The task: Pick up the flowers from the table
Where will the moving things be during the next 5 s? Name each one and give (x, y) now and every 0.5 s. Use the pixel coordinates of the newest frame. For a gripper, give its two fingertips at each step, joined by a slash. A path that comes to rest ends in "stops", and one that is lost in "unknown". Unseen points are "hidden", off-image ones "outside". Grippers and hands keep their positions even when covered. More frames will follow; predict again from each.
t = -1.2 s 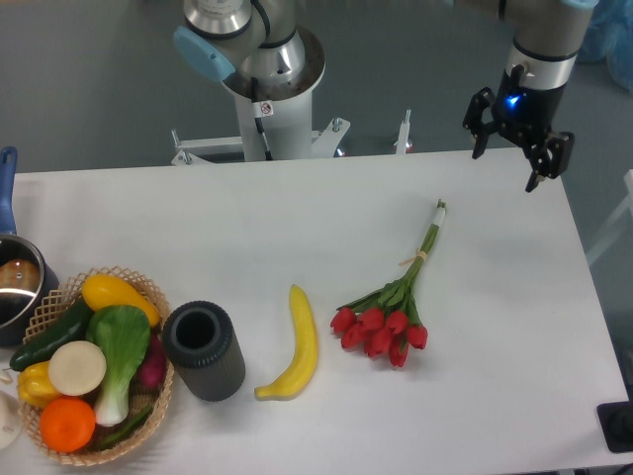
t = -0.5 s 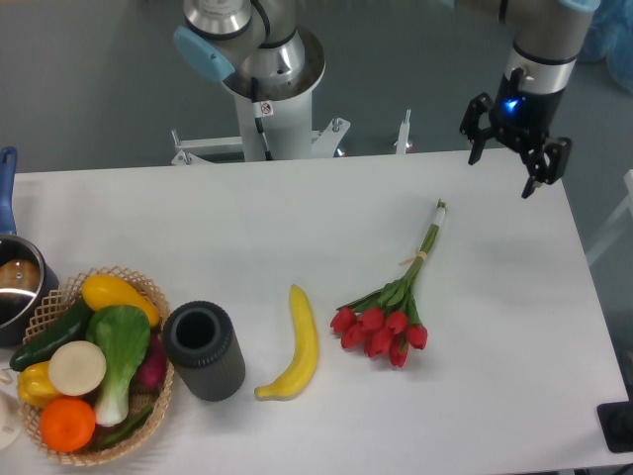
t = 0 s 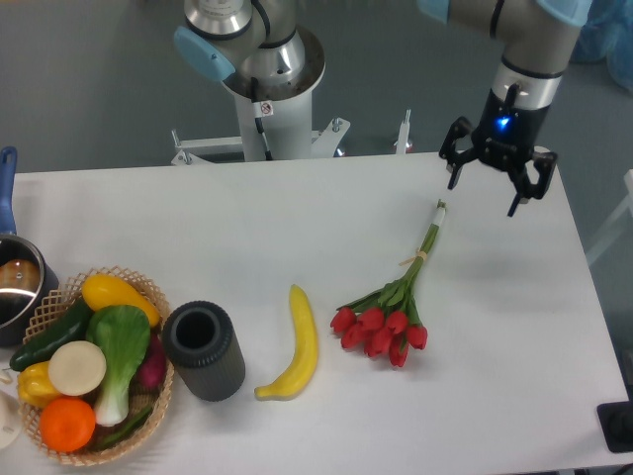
gripper: (513, 211)/(457, 187) (478, 239)/(427, 214) (445, 268)/(400, 239) (434, 282)/(392, 252) (433, 287)/(392, 257) (433, 286)/(394, 258) (426, 286)/(399, 266) (419, 284)/(403, 273) (417, 282)/(406, 275) (423, 283)/(413, 275) (431, 291)/(419, 283)

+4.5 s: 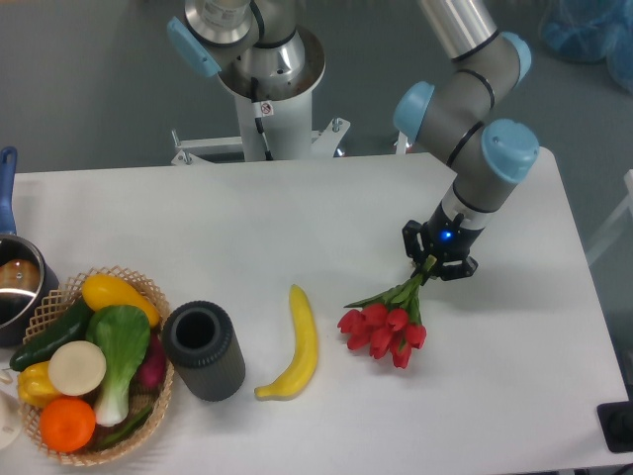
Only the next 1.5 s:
red tulip bouquet: (398, 299) (404, 302) (417, 295) (429, 285)
gripper: (423, 283)/(413, 275) (431, 291)/(419, 283) (437, 283)/(423, 275) (448, 278)/(433, 270)

